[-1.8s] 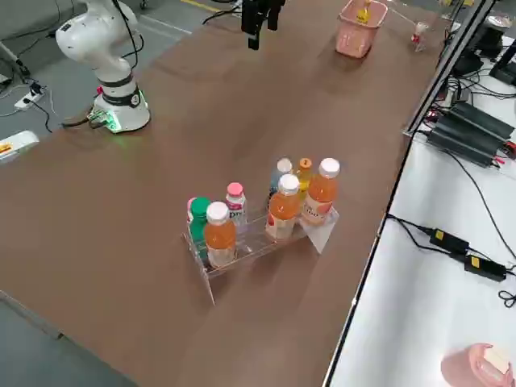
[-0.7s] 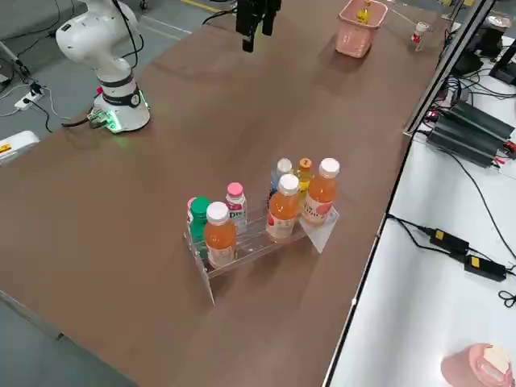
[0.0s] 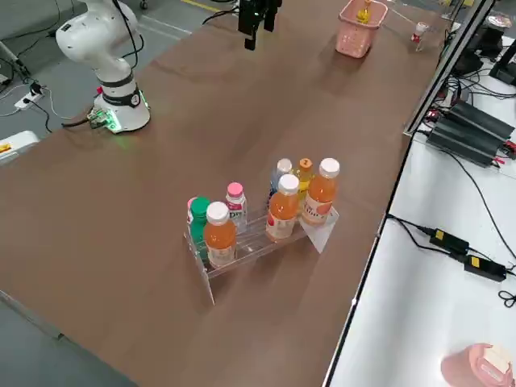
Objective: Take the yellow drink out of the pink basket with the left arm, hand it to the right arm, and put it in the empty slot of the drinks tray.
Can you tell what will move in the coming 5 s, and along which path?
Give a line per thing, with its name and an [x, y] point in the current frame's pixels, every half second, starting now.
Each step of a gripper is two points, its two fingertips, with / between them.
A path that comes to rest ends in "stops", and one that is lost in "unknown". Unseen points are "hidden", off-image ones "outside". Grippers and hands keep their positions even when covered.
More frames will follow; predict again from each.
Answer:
robot's left gripper: outside outside outside outside outside outside outside [379, 2]/outside [374, 7]/[374, 1] [370, 5]/outside [368, 6]/[368, 1]

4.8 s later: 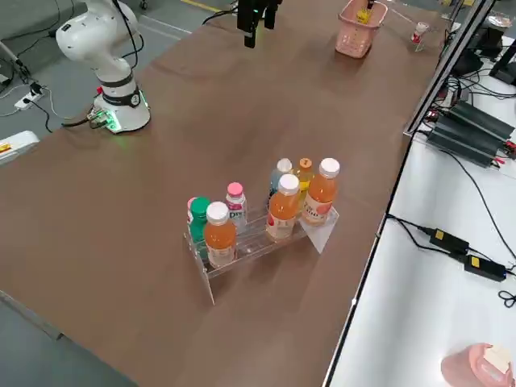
yellow drink bottle with orange cap: [360, 25] [360, 25] [360, 25] [360, 25] [360, 25] [360, 25] [360, 25] [361, 24] [363, 20] [364, 16] [367, 10]
robot's left gripper: [369, 6]/[369, 0] [368, 7]/[367, 2] [368, 7]/[367, 2] [368, 7]/[367, 2] [367, 7]/[367, 3] [367, 6]/[367, 3] [367, 6]/[367, 3] [367, 6]/[367, 4] [368, 6]/[367, 3] outside outside

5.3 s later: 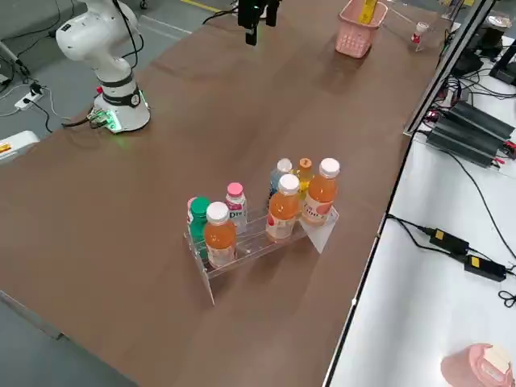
yellow drink bottle with orange cap: [368, 5] [369, 2] [368, 0] [362, 3] [354, 9] [348, 24] [341, 39] [337, 51] [333, 63] [328, 74] [322, 81]
robot's left gripper: outside outside outside outside outside outside [350, 8]/[352, 6] [343, 30]/[345, 27] [343, 39]/[345, 36] [333, 47]/[335, 44] [327, 57]/[328, 53]

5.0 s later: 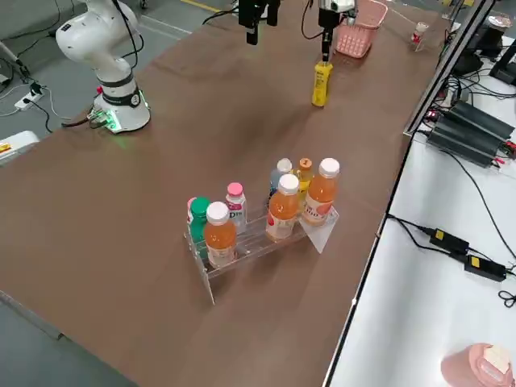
robot's left gripper: [327, 57]/[328, 53] [329, 57]/[330, 52] [350, 25]/[350, 17] outside outside outside outside stops
robot's right gripper: [253, 43]/[271, 26] [253, 43]/[271, 26] [254, 42]/[272, 25] [281, 11]/outside outside outside [306, 7]/outside [322, 33]/[335, 21] [321, 52]/[332, 43] [324, 58]/[334, 50] [325, 62]/[333, 55]

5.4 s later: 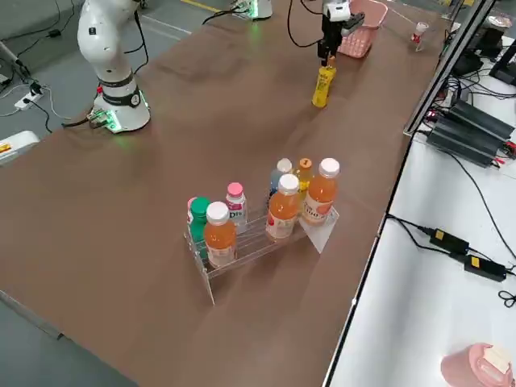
yellow drink bottle with orange cap: [324, 82] [324, 83] [324, 82] [325, 78] [320, 72] [306, 63] [285, 72] [258, 95] [231, 118] [246, 147] [257, 163]
robot's right gripper: [324, 65]/[332, 58] [326, 64]/[331, 59] [327, 64]/[332, 60] [328, 64]/[332, 60] [325, 38]/[330, 35] [315, 28]/[322, 26] [283, 34]/[292, 31] [252, 49]/[265, 45] [223, 79]/[239, 75] [244, 116]/[260, 112] [248, 135]/[263, 131]

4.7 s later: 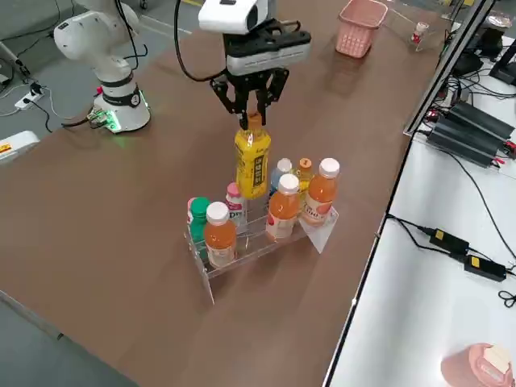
yellow drink bottle with orange cap: [252, 159] [260, 166] [267, 173] [263, 181] [261, 191] [260, 202] [260, 206] [260, 205] stops
robot's right gripper: [245, 126]/[260, 122] [249, 137]/[264, 133] [261, 145]/[275, 140] [259, 153]/[272, 148] [253, 169]/[267, 164] [255, 180]/[268, 176] [256, 184]/[270, 180] [260, 182]/[272, 178] [256, 179]/[269, 175] [249, 175]/[262, 171] [249, 175]/[262, 171]

